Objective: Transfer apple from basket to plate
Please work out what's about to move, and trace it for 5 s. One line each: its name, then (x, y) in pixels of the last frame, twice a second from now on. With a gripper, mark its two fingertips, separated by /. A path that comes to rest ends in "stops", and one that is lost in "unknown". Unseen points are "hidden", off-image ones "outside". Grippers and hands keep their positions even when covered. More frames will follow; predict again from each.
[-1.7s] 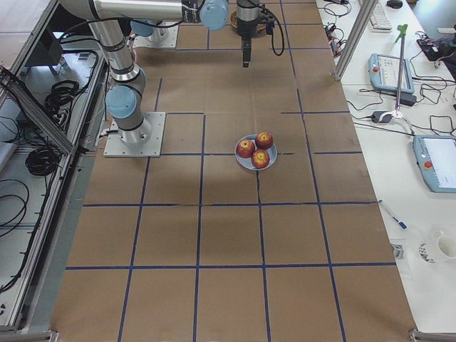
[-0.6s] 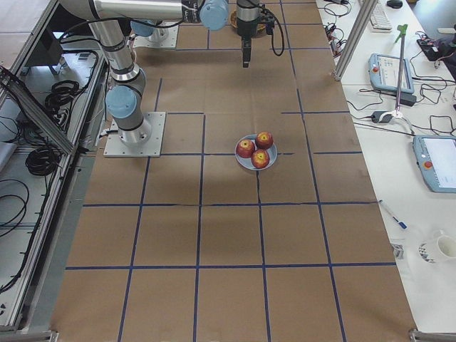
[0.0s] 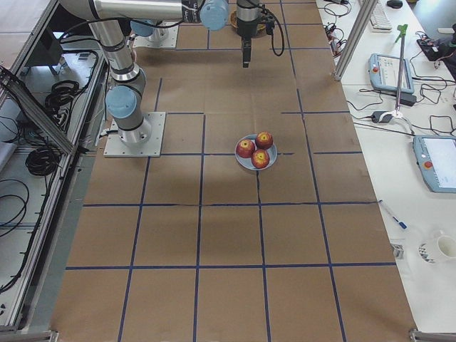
red-yellow apple: hidden hidden hidden hidden hidden hidden hidden hidden hidden (252, 39) (254, 67)
robot's left gripper: outside/(228, 1) outside/(220, 7) (231, 7)/(225, 15) (241, 9)/(235, 16) (249, 13)/(242, 19) (250, 18)/(244, 24) (249, 22)/(244, 27) (251, 21)/(247, 25) (253, 22)/(249, 26) (252, 40)/(250, 45) (253, 67)/(251, 73)

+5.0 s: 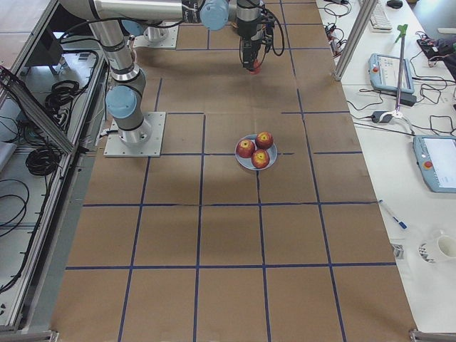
robot's left gripper: (253, 66)/(251, 72) (252, 73)/(250, 79) (253, 71)/(249, 80) (257, 64)/(252, 74) (257, 38)/(252, 48) (248, 1)/(241, 10) outside stops
robot's right gripper: (245, 53)/(245, 67) (245, 53)/(245, 67) (245, 53)/(245, 67) (245, 53)/(245, 67) (246, 52)/(246, 66) (247, 50)/(248, 64) (252, 45)/(253, 58) (253, 42)/(253, 54) (252, 54)/(252, 65) (252, 65)/(251, 76) (252, 73)/(252, 84)

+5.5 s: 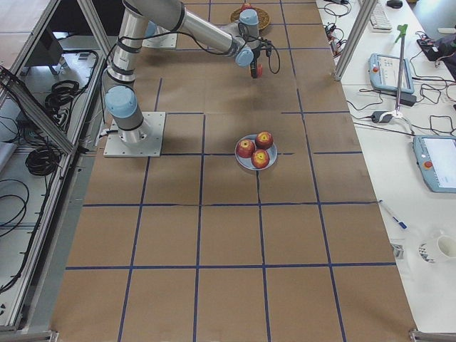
red-yellow apple: (256, 71) (259, 82) (262, 94) (263, 115) (263, 136) (261, 138) (259, 141) stops
robot's right gripper: (255, 72)/(254, 79) (257, 65)/(257, 72) (260, 89)/(262, 97) (260, 123)/(264, 133) (259, 137)/(263, 147) (255, 139)/(259, 149) (255, 141)/(258, 151) (259, 128)/(265, 144) (258, 92)/(263, 109) (240, 58)/(241, 74) (235, 49)/(235, 64)

